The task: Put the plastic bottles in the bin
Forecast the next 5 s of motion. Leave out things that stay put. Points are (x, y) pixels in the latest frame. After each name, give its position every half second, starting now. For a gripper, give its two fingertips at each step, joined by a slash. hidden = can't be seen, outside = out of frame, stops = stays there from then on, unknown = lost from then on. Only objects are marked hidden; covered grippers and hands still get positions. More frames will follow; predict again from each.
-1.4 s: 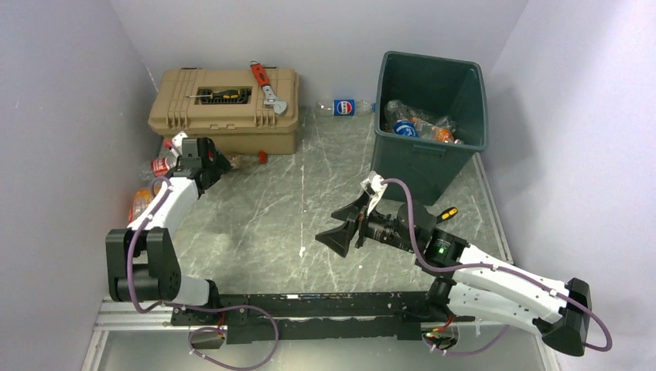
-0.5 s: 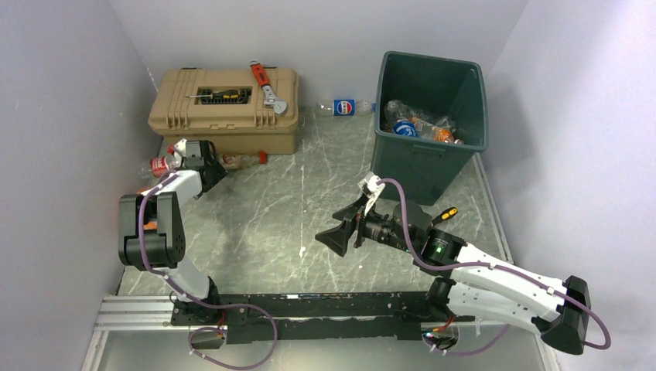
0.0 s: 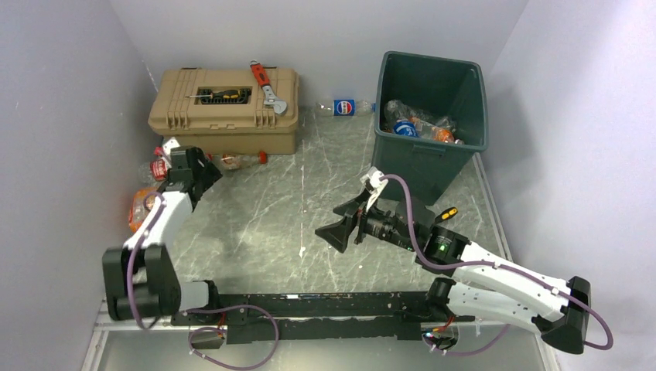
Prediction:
clear wide plastic bottle: hidden hidden hidden (287, 180) (285, 182) (301, 172) (397, 108) (444, 99) (430, 103) (422, 96) (424, 94)
robot's left gripper: (197, 187)/(215, 173) (243, 175)/(260, 176) (269, 185)/(278, 209) (271, 192)/(280, 218) (271, 190)/(280, 215) (268, 187)/(281, 216) (239, 177)/(264, 190) (225, 180)/(254, 186) (208, 185)/(239, 184) (199, 192)/(231, 184) (204, 191)/(230, 177)
robot's right gripper: (316, 230)/(333, 210) (322, 210)/(340, 187) (300, 180)/(320, 158) (262, 192)/(283, 171) (263, 192)/(284, 172) (269, 190)/(286, 175) (410, 82)/(444, 81) (448, 65)/(477, 76) (428, 82)/(458, 95) (402, 84)/(435, 90) (356, 159)/(379, 147)

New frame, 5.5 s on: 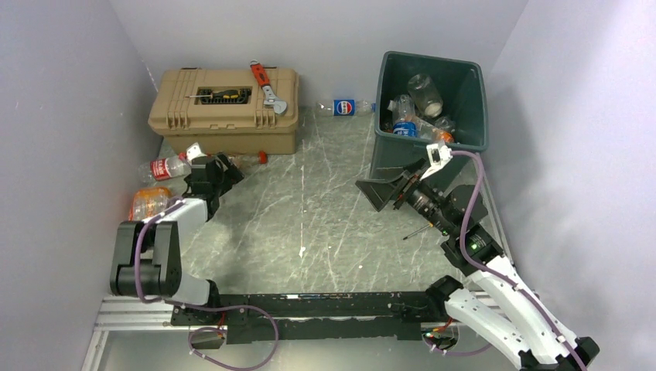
small bottle with red cap: (243, 160) (243, 160) (243, 160) (243, 163) (242, 177) (241, 164) (252, 167) (262, 170) (280, 168) (301, 169) (329, 193)
robot's left gripper: (216, 186)/(238, 171) (225, 176)/(233, 155) (230, 167)/(232, 149) (231, 164)/(232, 152) (229, 185)/(230, 172) (228, 162)/(233, 154) (249, 173)/(249, 164) (250, 168)/(248, 160) (249, 167)/(246, 160) (225, 144)/(248, 146) (297, 169)/(304, 208)
robot's right gripper: (358, 181)/(375, 169) (359, 186)/(375, 173) (359, 188)/(376, 176) (362, 188)/(380, 177) (360, 189)/(377, 179) (313, 202)/(331, 185) (289, 209)/(309, 192) (270, 191)/(291, 177) (270, 189)/(279, 183) (317, 179)/(329, 173) (341, 210)/(353, 200)

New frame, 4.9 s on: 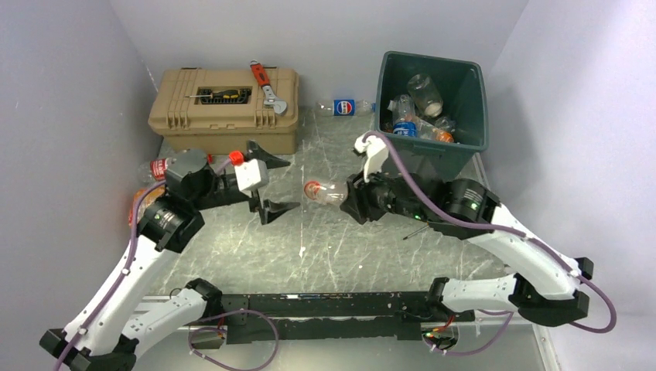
small bottle with red cap: (329, 193) (325, 193) (322, 195) (328, 200) (330, 198) (344, 181) (431, 98) (436, 116) (441, 124) (445, 132) (445, 132)
robot's left gripper: (290, 164)/(300, 202) (324, 190)/(322, 229) (323, 192)/(325, 214) (330, 195)/(333, 218) (335, 200)/(339, 221) (330, 191)/(339, 225) (258, 162)/(290, 180) (220, 172)/(257, 174) (221, 172)/(258, 173) (188, 177)/(220, 166) (173, 197)/(203, 182)
robot's right gripper: (343, 206)/(355, 197) (331, 207)/(342, 196) (331, 210)/(341, 199) (330, 212)/(352, 188) (317, 183)/(336, 165) (319, 178)/(329, 170) (461, 52)/(480, 57) (443, 71)/(458, 77) (418, 70)/(452, 82) (347, 142)/(373, 132) (327, 200)/(345, 189)

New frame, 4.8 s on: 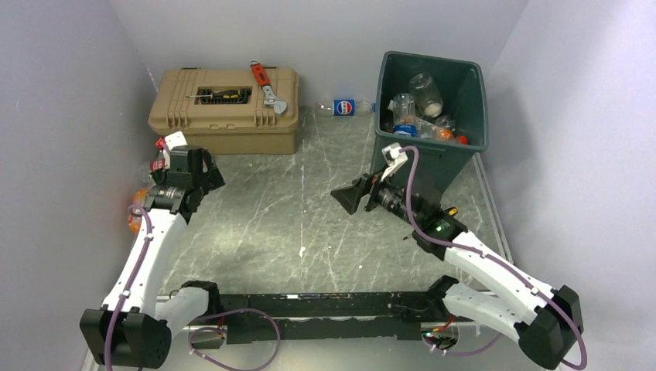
large orange-label bottle: (151, 213) (151, 213) (151, 213) (151, 213) (150, 213) (149, 213) (148, 213) hidden hidden (148, 192) (151, 189)
robot's left gripper: (180, 192)/(211, 179) (163, 199)/(190, 181) (148, 215)/(176, 205) (154, 204)/(179, 198) (170, 205)/(177, 203) (197, 207)/(220, 202) (141, 234)/(169, 216) (137, 247)/(163, 227) (151, 240)/(175, 227) (169, 216)/(196, 207) (142, 232)/(171, 217)
robot's right gripper: (332, 191)/(352, 181) (322, 220)/(339, 208) (326, 225)/(342, 213) (330, 224)/(346, 210) (334, 224)/(349, 210) (332, 223)/(348, 209) stops

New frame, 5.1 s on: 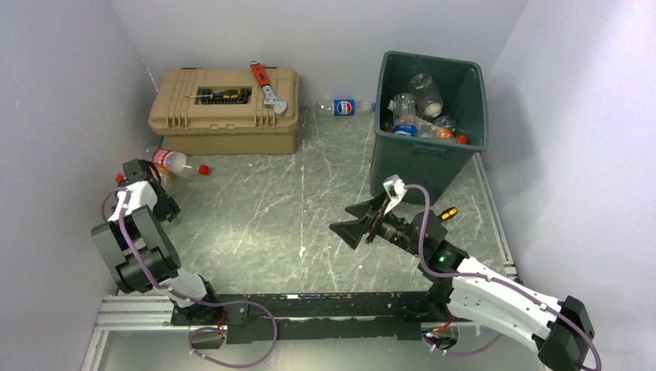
large orange-label bottle: (152, 189) (151, 188) (155, 190) (147, 185) (123, 133) (192, 74) (290, 110) (288, 114) (329, 90) (473, 39) (439, 83)
robot's left gripper: (141, 238)/(169, 222) (147, 226)/(172, 214) (168, 219)/(178, 214) (162, 217)/(171, 212) (136, 176)/(145, 167) (214, 122)/(222, 122) (278, 152)/(285, 160) (274, 156)/(282, 164) (244, 149)/(274, 168) (176, 168)/(213, 160) (176, 188)/(212, 179)
robot's right gripper: (330, 225)/(345, 209) (330, 226)/(344, 210) (328, 227)/(343, 211) (329, 226)/(344, 210) (328, 214)/(344, 196) (326, 166)/(344, 146) (291, 119)/(317, 103) (277, 122)/(296, 113) (309, 89)/(327, 83) (481, 28)/(505, 38) (438, 73)/(456, 79)

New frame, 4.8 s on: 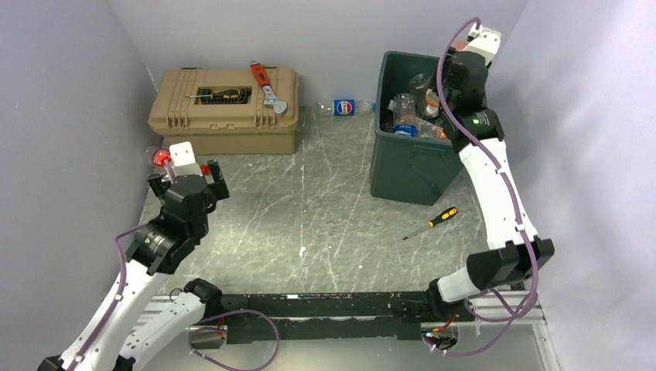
large orange-label bottle: (446, 79) (423, 92) (407, 97) stops
clear bottle with red label: (174, 161) (174, 161) (174, 161) (174, 161) (174, 161) (174, 161) (174, 161) (181, 159) (229, 144) (276, 128) (300, 125)
robot's left gripper: (177, 184)/(214, 175) (169, 191)/(206, 181) (188, 195)/(222, 186) (178, 205)/(200, 182) (192, 197)/(201, 172) (204, 184)/(207, 160) (204, 174)/(205, 159) (204, 173)/(204, 165) (190, 185)/(192, 175) (254, 148)/(261, 148) (287, 168)/(293, 175)
robot's right gripper: (443, 71)/(461, 77) (411, 80)/(441, 89) (387, 73)/(420, 80) (393, 112)/(417, 109) (386, 166)/(404, 158) (393, 174)/(411, 162) (393, 177)/(412, 165) (393, 178)/(412, 166) (382, 172)/(397, 162) (337, 163)/(353, 150) (307, 140)/(328, 127)

